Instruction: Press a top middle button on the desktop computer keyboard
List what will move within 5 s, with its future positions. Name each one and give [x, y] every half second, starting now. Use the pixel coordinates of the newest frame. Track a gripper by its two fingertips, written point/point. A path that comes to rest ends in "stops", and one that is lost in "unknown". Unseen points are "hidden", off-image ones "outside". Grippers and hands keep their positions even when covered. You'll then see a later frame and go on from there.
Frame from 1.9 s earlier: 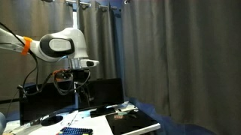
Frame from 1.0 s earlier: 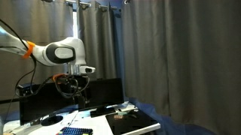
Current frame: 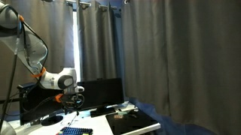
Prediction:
gripper: [78, 115]/[67, 114] [78, 114]/[68, 114] [78, 119]/[68, 118] [76, 123]/[71, 122] [76, 124]/[75, 124] [77, 126]/[77, 126] [78, 127]/[78, 127] [80, 128]/[80, 128] [80, 128]/[80, 128] stops

